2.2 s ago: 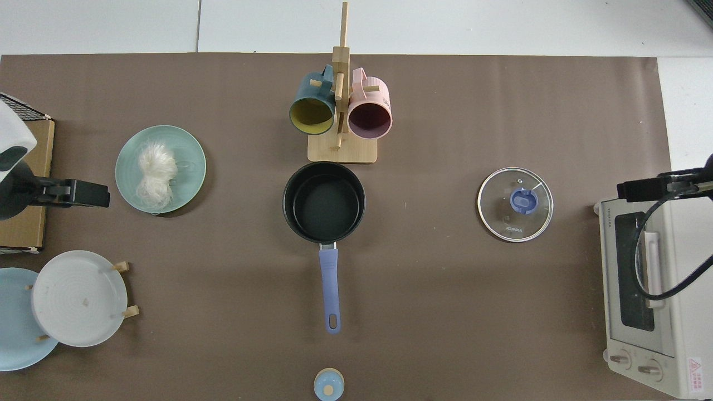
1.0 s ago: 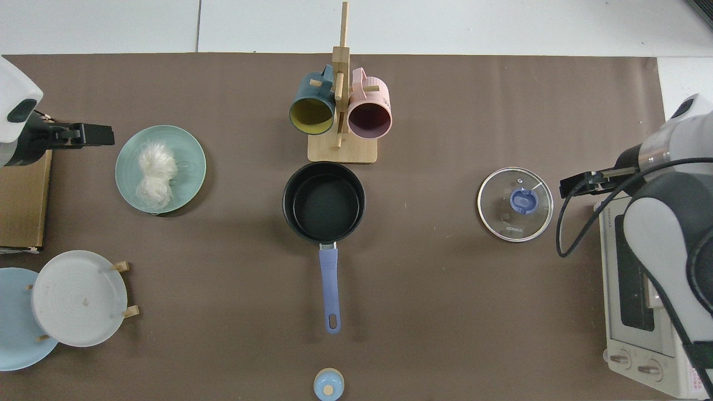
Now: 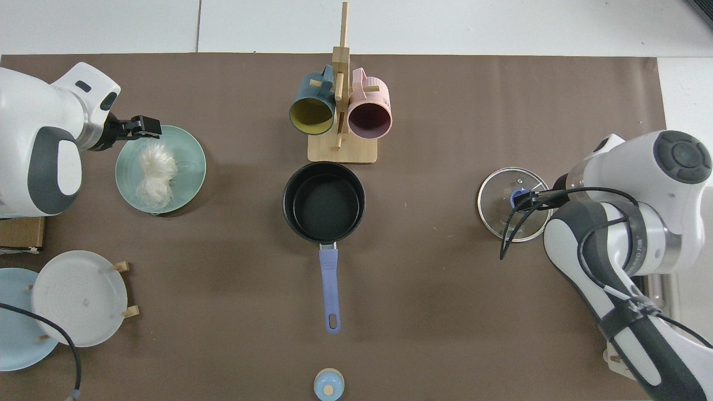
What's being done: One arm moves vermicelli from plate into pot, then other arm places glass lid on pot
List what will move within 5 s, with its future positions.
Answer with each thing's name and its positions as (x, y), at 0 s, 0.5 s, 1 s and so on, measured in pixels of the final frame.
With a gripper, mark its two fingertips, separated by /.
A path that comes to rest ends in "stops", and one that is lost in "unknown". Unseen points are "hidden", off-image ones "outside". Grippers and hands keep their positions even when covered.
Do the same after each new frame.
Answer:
white vermicelli bundle: (157, 174) (157, 174) (157, 174) (157, 173) (223, 197) (292, 217) (320, 214) (325, 213) stops
glass lid with blue knob: (515, 204) (515, 204) (515, 204) (520, 195) (538, 195) (549, 203) (548, 207) (547, 207) (541, 207) (503, 211) (439, 220)
robot's left gripper: (170, 143)/(129, 151) (179, 159)/(140, 169) (175, 161)/(149, 167) (161, 143)/(138, 147) (230, 182)/(205, 187) (315, 203)/(292, 207) (337, 195)/(316, 199) (339, 200)/(320, 203) (340, 202)/(322, 205) (334, 183)/(292, 189) (266, 173)/(215, 177)
robot's right gripper: (549, 202)/(509, 204) (539, 201)/(501, 203) (535, 202)/(503, 204) (532, 193)/(513, 194) (552, 192)/(531, 193) (563, 205)/(542, 206) (562, 206)/(541, 207) (561, 206)/(540, 207) (551, 206)/(530, 207) (504, 213)/(482, 212) (443, 223)/(422, 218)

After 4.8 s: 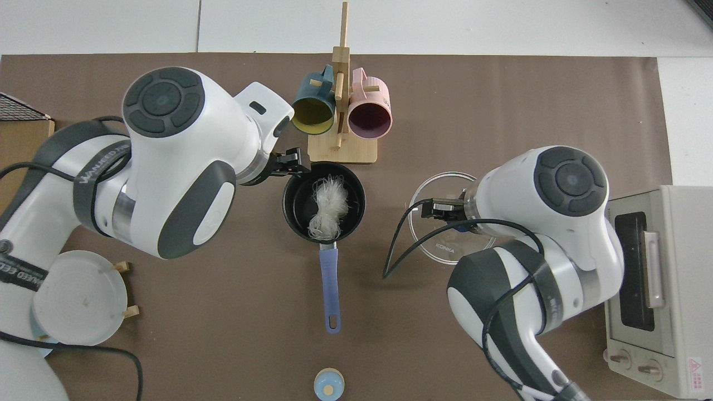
glass lid with blue knob: (453, 218) (413, 224) (360, 224) hidden (322, 203) stops
robot's left gripper: (297, 173)/(249, 179) (198, 178)/(140, 181) (131, 180)/(72, 184) (123, 180)/(64, 183) stops
robot's right gripper: (469, 217)/(448, 213) (401, 227)/(381, 221) (355, 215)/(336, 207) (340, 207)/(322, 199) (333, 201)/(316, 193) (334, 201)/(316, 193) (334, 202)/(317, 194) (339, 205)/(309, 190) (351, 208)/(313, 188) (384, 181)/(337, 162) (463, 152)/(412, 139)

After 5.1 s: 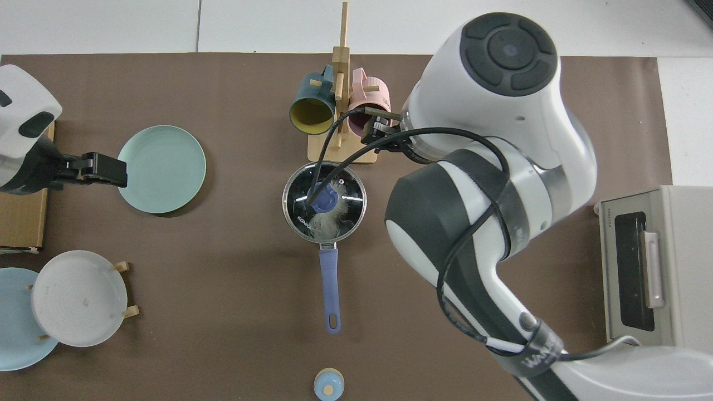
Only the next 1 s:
robot's right gripper: (495, 151)/(442, 141) (620, 154)/(560, 154) (681, 161)/(620, 159)

